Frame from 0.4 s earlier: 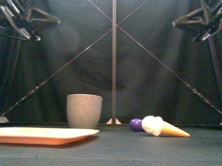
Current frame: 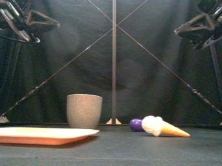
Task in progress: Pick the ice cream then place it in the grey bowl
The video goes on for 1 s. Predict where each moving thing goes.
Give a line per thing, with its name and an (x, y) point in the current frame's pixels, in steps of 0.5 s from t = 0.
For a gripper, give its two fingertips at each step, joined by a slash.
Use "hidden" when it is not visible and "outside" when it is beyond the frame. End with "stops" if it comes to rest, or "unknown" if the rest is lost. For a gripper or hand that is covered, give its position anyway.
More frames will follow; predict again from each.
right gripper: (175, 31)/(176, 34) (174, 80)/(176, 82) (161, 112)/(163, 114)

